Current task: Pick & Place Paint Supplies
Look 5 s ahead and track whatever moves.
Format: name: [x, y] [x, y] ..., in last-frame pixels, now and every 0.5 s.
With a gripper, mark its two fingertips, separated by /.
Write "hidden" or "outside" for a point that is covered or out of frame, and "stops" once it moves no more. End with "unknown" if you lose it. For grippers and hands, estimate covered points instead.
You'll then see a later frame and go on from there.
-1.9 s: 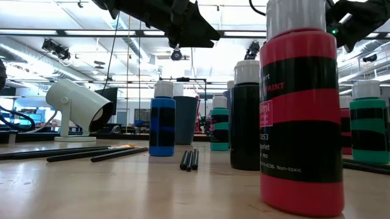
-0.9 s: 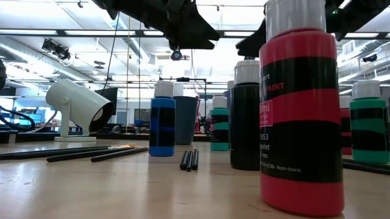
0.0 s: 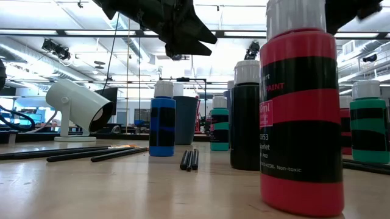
robot's right gripper: [296, 36]/[278, 50] [357, 66]/[335, 75] [358, 93]/[334, 97] [354, 104]/[336, 106] [346, 85]/[336, 89] [288, 45]/[283, 49] [286, 92]/[284, 93] [291, 96]/[290, 96] [296, 110]/[295, 110] [292, 110]/[290, 109] [291, 93]/[288, 95]

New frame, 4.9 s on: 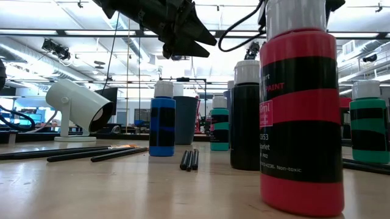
green paint bottle: [369, 122] [369, 122] [369, 122] [369, 122] [369, 122] [368, 122] [365, 122] [362, 122] [362, 122] [360, 121] [353, 118]
robot's right gripper: [294, 101]/[291, 101] [285, 64]/[279, 71] [357, 26]/[323, 46] [388, 36]/[341, 56] [388, 75]/[344, 86] [387, 85]/[345, 93] [383, 101]/[363, 104] [365, 104]/[354, 105] [389, 99]/[353, 106] [377, 89]/[340, 99] [358, 91]/[333, 97]

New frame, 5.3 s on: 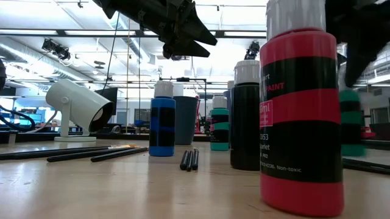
robot's left gripper: [209, 55]/[215, 43] [209, 55]/[215, 43] [209, 55]/[215, 43] [209, 55]/[215, 43] [209, 55]/[215, 43] [209, 54]/[215, 43] [209, 57]/[214, 44] [221, 85]/[228, 78] [221, 104]/[229, 98] [218, 110]/[227, 105] [237, 82]/[242, 77]
robot's right gripper: [337, 84]/[321, 89] [270, 68]/[265, 67] [295, 100]/[289, 99] [297, 110]/[290, 107] [298, 109]/[287, 105] [283, 83]/[274, 81] [282, 64]/[275, 65] [269, 47]/[264, 51] [272, 59]/[266, 60] [268, 54]/[264, 55] [269, 54]/[264, 56]

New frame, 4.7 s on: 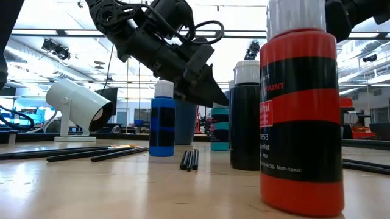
teal paint bottle: [220, 123] hidden [224, 103] [223, 114] hidden hidden hidden hidden hidden hidden hidden
robot's left gripper: [222, 106]/[228, 102] [244, 66]/[250, 61] [223, 88]/[230, 85] [218, 97]/[225, 94] [218, 98]/[225, 95] [216, 100]/[224, 97] [221, 95]/[230, 90] [256, 53]/[260, 49] [245, 50]/[250, 47] outside [181, 14]/[182, 11]
robot's right gripper: [268, 54]/[264, 55] [269, 54]/[264, 56] [269, 54]/[264, 55] [269, 54]/[263, 55] [268, 53]/[263, 55] [268, 53]/[263, 55] [268, 53]/[263, 55] [268, 53]/[263, 54] [266, 48]/[262, 53] [243, 47]/[242, 54] [249, 95]/[249, 97]

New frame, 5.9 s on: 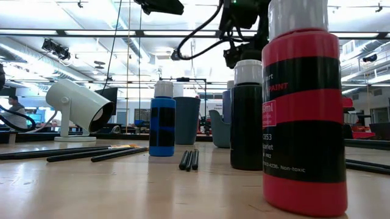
blue paint bottle: [163, 119] [163, 119] [163, 119] [163, 119] [163, 119] [163, 119] [188, 96] [219, 67] [222, 85] [224, 103] [226, 121]
robot's left gripper: [182, 13]/[183, 9] [182, 13]/[183, 9] [183, 11]/[183, 7] [173, 28]/[164, 18] [176, 83]/[160, 76] [173, 103]/[158, 99] [178, 98]/[170, 96] [224, 50]/[224, 47] [233, 80]/[235, 79] [223, 110]/[224, 110] [223, 107]/[226, 108]
robot's right gripper: [257, 112]/[259, 111] [262, 108]/[264, 107] [270, 93]/[270, 96] [257, 83]/[255, 89] [254, 82]/[252, 87] [254, 82]/[252, 88] [269, 73]/[266, 79] [284, 47]/[278, 55] [284, 49]/[277, 56] [282, 45]/[275, 52] [281, 43]/[274, 50]

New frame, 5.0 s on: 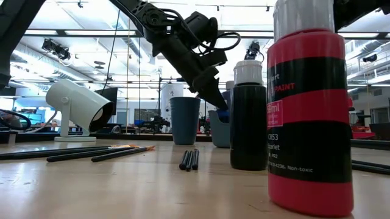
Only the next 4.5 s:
black paint bottle: [248, 116] [248, 116] [248, 116] [248, 116] [248, 116] [248, 116] [249, 114] [252, 105] [255, 96] [257, 91]
robot's left gripper: [223, 107]/[226, 108] [224, 98]/[228, 99] [247, 61]/[246, 51] [258, 32]/[251, 9] [251, 47]/[250, 25] [247, 60]/[246, 38] [251, 49]/[251, 25] [255, 85]/[257, 70] [257, 81]/[260, 75] [252, 53]/[259, 48]
robot's right gripper: [281, 43]/[274, 50] [282, 35]/[274, 45] [280, 38]/[268, 48] [276, 34]/[264, 43] [274, 29]/[263, 41] stops

